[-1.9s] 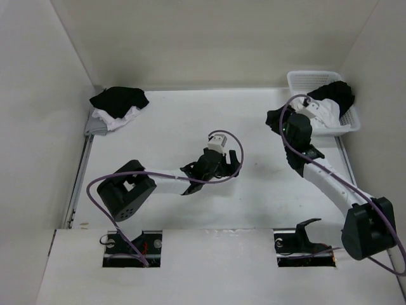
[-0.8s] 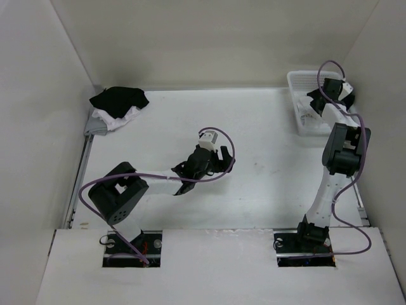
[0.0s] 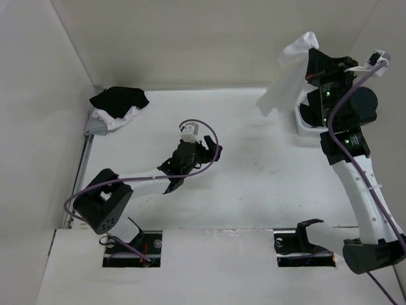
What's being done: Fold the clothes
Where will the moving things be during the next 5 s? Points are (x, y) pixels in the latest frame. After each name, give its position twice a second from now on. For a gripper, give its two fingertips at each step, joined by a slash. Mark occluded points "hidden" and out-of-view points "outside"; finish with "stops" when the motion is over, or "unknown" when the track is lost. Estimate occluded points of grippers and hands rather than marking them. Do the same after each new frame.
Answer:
white tank top: (289, 76) (222, 200) (220, 206) (220, 207) (221, 207) (217, 205) (218, 203) (219, 201) (216, 124) (226, 97) (247, 114)
robot's left gripper: (205, 147)/(221, 146) (160, 138)/(174, 130) (193, 164)/(205, 162) (197, 183)/(208, 182) (203, 186)/(206, 186) (189, 168)/(191, 167) (189, 171)/(196, 169) (194, 178)/(197, 177) (190, 124)/(191, 123) (164, 73)/(168, 71) (162, 161)/(169, 157)
robot's right gripper: (313, 48)/(313, 48) (238, 143)/(244, 144) (248, 169)/(254, 171) (248, 185)/(256, 188) (253, 195)/(260, 198) (254, 199)/(265, 204) (256, 189)/(256, 189) (256, 182)/(256, 182) (254, 132)/(254, 132) (260, 88)/(260, 88) (250, 180)/(255, 181)

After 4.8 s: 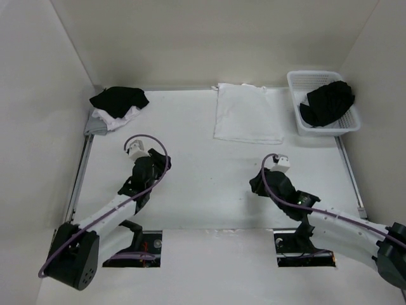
white tank top: (246, 114) (248, 114) (250, 114) (245, 118) (230, 129) (221, 134) (215, 138) (214, 147) (216, 153) (217, 145) (215, 108)
robot's left gripper: (162, 161)/(169, 157) (216, 130)/(224, 127) (225, 138)/(232, 136) (223, 141)/(224, 140) (191, 158)/(192, 157) (184, 163)/(185, 162) (180, 165)/(181, 165) (172, 166)/(173, 165) (169, 137)/(170, 137) (159, 98)/(160, 97) (152, 69)/(153, 68)
robot's right gripper: (251, 180)/(255, 181) (272, 156)/(274, 157) (271, 154)/(273, 156) (269, 155)/(273, 157) (261, 165)/(269, 169) (256, 158)/(261, 160) (258, 163)/(258, 163) (255, 184)/(255, 184) (263, 156)/(263, 156) (282, 106)/(282, 106) (271, 62)/(271, 62)

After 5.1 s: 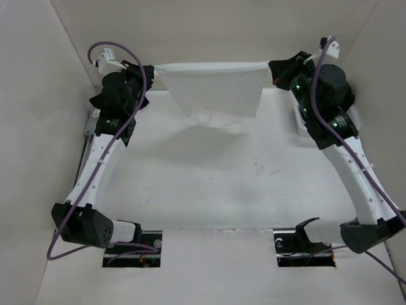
white tank top: (214, 91) (210, 129) (205, 163) (203, 169) (207, 160) stops
robot's left gripper: (151, 67)/(152, 66) (166, 129)/(166, 129) (160, 174)/(160, 173) (159, 156)/(160, 155) (162, 135)/(164, 133) (159, 167)/(165, 162) (169, 170)/(174, 166) (168, 173)/(171, 170) (166, 171)/(170, 167) (166, 172)/(169, 170) (166, 171)/(168, 169)
robot's right gripper: (272, 61)/(272, 61) (258, 137)/(258, 137) (244, 197)/(244, 197) (251, 160)/(251, 160) (244, 135)/(248, 137) (247, 167)/(247, 167) (246, 176)/(252, 179) (243, 177)/(247, 179) (240, 175)/(243, 177) stops

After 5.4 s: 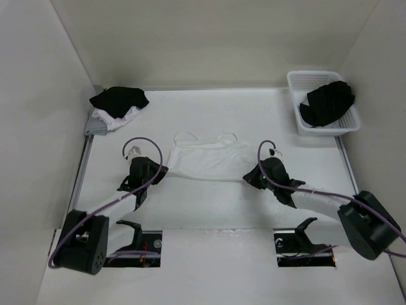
white tank top: (209, 160) (207, 170) (205, 179) (209, 162) (210, 154) (210, 161) (212, 167) (213, 168) (220, 168) (228, 167) (223, 166)
robot's left gripper: (166, 168)/(167, 167) (149, 143)/(150, 142) (154, 157)/(155, 156) (165, 139)/(166, 138) (166, 145)/(167, 144) (163, 161)/(164, 160) (171, 153)/(174, 150) (206, 155)/(210, 154) (195, 149)/(198, 147) (185, 154)/(189, 152) (178, 156)/(182, 154)
robot's right gripper: (244, 177)/(244, 177) (266, 163)/(266, 163) (255, 171)/(255, 171) (254, 145)/(254, 145) (254, 147)/(254, 147) (249, 171)/(249, 171) (249, 169)/(257, 173) (251, 169)/(256, 172) (258, 167)/(258, 167) (253, 153)/(253, 153) (213, 153)/(213, 153)

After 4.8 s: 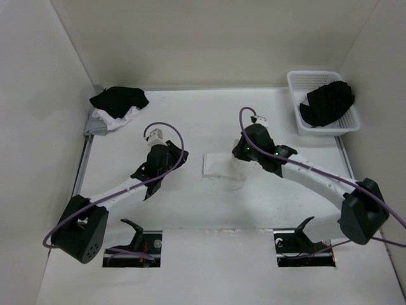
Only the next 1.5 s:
white tank top: (225, 166) (220, 166) (215, 166) (215, 166)
robot's left gripper: (183, 154)/(187, 152) (176, 157)/(182, 153) (182, 153)/(192, 148) (167, 158)/(179, 151)
robot's right gripper: (233, 151)/(233, 151) (201, 159)/(206, 160) (245, 152)/(245, 152) (261, 149)/(270, 155)

